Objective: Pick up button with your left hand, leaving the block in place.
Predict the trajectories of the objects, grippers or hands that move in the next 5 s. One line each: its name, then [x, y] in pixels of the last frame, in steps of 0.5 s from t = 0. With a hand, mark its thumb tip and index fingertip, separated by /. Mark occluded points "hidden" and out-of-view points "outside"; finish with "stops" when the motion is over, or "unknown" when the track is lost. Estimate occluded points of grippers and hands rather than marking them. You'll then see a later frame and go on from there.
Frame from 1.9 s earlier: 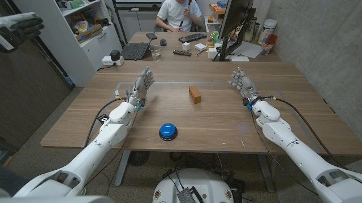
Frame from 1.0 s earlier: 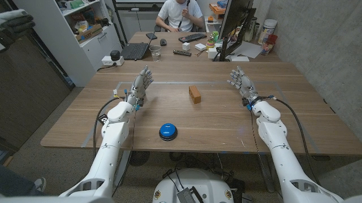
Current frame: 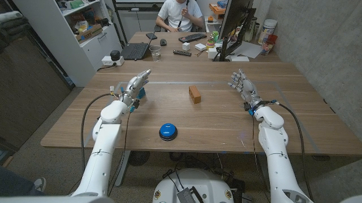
left robot hand: [150, 70]/[148, 74] [157, 74]/[151, 70] [163, 78]/[155, 69] [170, 82]/[163, 71] [177, 86]/[174, 75] [182, 91]/[181, 81] [185, 96]/[183, 86] [186, 104]/[186, 91] [184, 110]/[187, 97] [181, 114]/[185, 101] [177, 119]/[182, 106]

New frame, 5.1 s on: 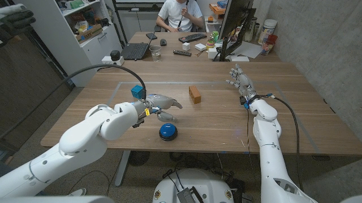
left robot hand: [176, 120]/[182, 108] [175, 125]/[179, 111] [174, 126]/[177, 113] [176, 129]/[177, 115] [176, 131]/[178, 118] [176, 133]/[178, 119] [175, 135]/[179, 120] [174, 138]/[178, 121] stops

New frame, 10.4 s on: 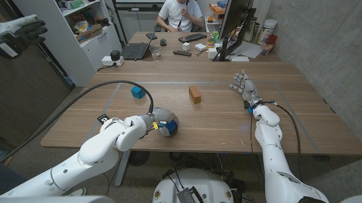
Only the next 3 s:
blue button with black base: [169, 127] [168, 125] [168, 122] [167, 118] [168, 112] [168, 105] [169, 101]
left robot hand: [169, 136]/[179, 124] [169, 134]/[178, 122] [168, 131]/[177, 119] [168, 126]/[177, 114] [169, 120]/[178, 108] [169, 114]/[179, 102] [170, 111]/[180, 98]
right robot hand: [243, 69]/[236, 74] [244, 68]/[236, 72] [244, 65]/[237, 69] [244, 62]/[237, 67] stops

